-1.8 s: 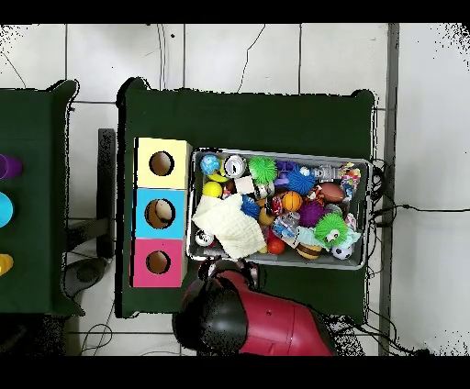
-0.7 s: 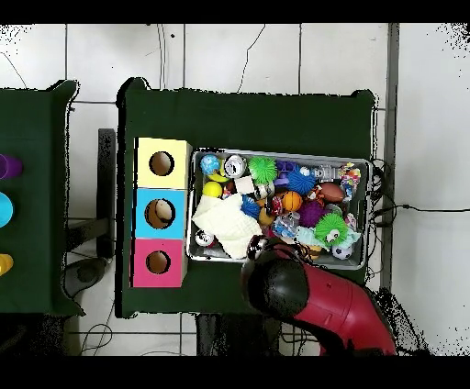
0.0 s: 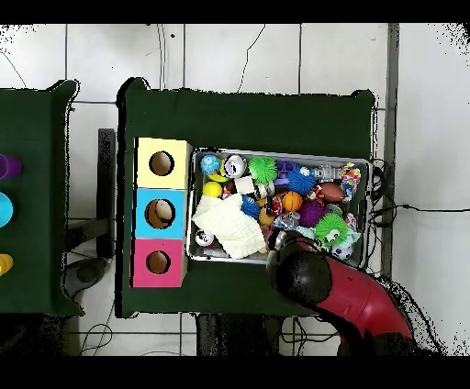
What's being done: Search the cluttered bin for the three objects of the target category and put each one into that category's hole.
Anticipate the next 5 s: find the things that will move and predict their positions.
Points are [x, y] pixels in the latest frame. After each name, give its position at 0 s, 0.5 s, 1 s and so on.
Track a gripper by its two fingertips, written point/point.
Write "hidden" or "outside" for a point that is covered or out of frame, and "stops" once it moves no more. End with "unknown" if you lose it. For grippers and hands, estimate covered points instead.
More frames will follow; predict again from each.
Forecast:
gripper: [285, 231]/[300, 235] [285, 226]/[300, 230] [283, 211]/[299, 215] [287, 187]/[302, 191] [289, 177]/[304, 182] [289, 172]/[303, 176] [295, 174]/[309, 179] [297, 194]/[311, 198] [294, 214]/[308, 217] [289, 221]/[302, 223] [285, 218]/[299, 220]

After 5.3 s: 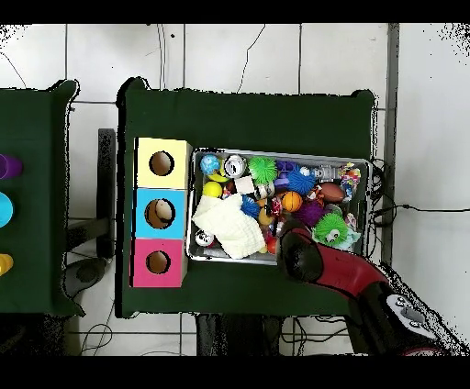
crumpled clear plastic bottle: [286, 225] [285, 225] hidden hidden [285, 219] [288, 219] [282, 218] [263, 218] [253, 224] [248, 233] [233, 236]
gripper: [282, 217]/[296, 219] [281, 216]/[290, 217] [280, 216]/[284, 216] [281, 215]/[285, 215] [285, 213]/[289, 213] [291, 211]/[295, 211] [283, 209]/[288, 209] [260, 215]/[265, 215] [256, 222]/[261, 223] [257, 230]/[261, 231] [242, 233]/[247, 235]

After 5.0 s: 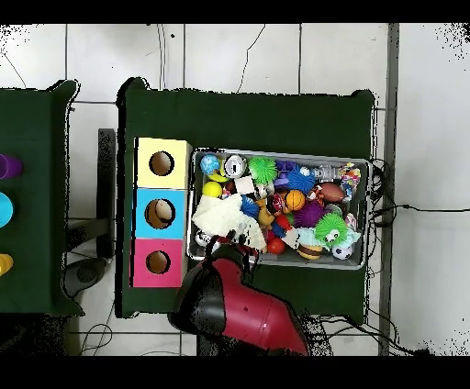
crumpled clear plastic bottle: [233, 236] [219, 239] [209, 241] [195, 243] [173, 248] [173, 249] [171, 247] [164, 242] [162, 235] [162, 234] [160, 228]
gripper: [242, 233]/[247, 235] [225, 235]/[230, 237] [212, 238]/[217, 240] [198, 240]/[202, 242] [177, 245]/[181, 247] [178, 247]/[182, 249] [176, 245]/[180, 247] [167, 241]/[171, 243] [166, 232]/[169, 234] [166, 231]/[170, 233] [165, 224]/[169, 226]

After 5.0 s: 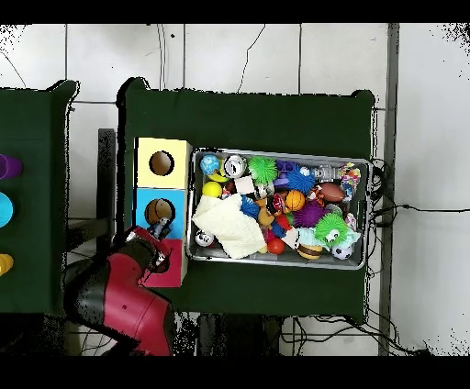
crumpled clear plastic bottle: [160, 228] [157, 217] [159, 213] [161, 211] stops
gripper: [163, 219]/[167, 221] [160, 210]/[164, 212] [165, 206]/[169, 209] [165, 205]/[169, 208] [165, 205]/[169, 208] [165, 205]/[169, 207] [157, 197]/[170, 205] stops

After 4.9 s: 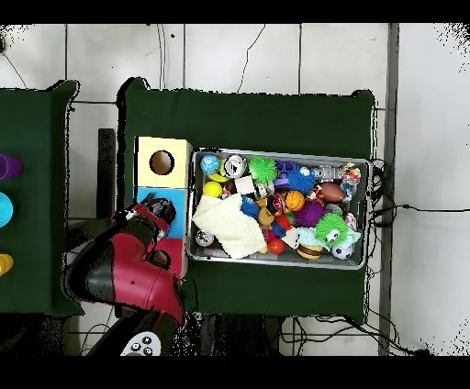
gripper: [158, 196]/[170, 205] [158, 197]/[171, 205] [161, 197]/[174, 206] [167, 200]/[179, 209] [169, 204]/[181, 213] [168, 205]/[181, 214] [169, 205]/[181, 214] [184, 204]/[196, 213] [226, 205]/[237, 216] [237, 199]/[248, 209] [236, 198]/[248, 207]

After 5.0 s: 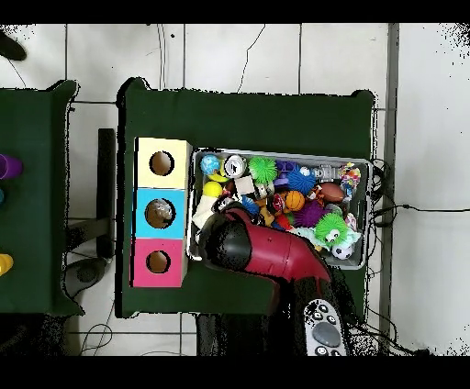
gripper: [236, 198]/[248, 206] [255, 194]/[266, 203] [273, 188]/[285, 197] [276, 177]/[288, 186] [278, 173]/[290, 182] [291, 172]/[304, 180] [353, 192]/[366, 201] [392, 218]/[405, 226] [367, 221]/[380, 226] [346, 216]/[360, 219] [345, 223]/[358, 226]

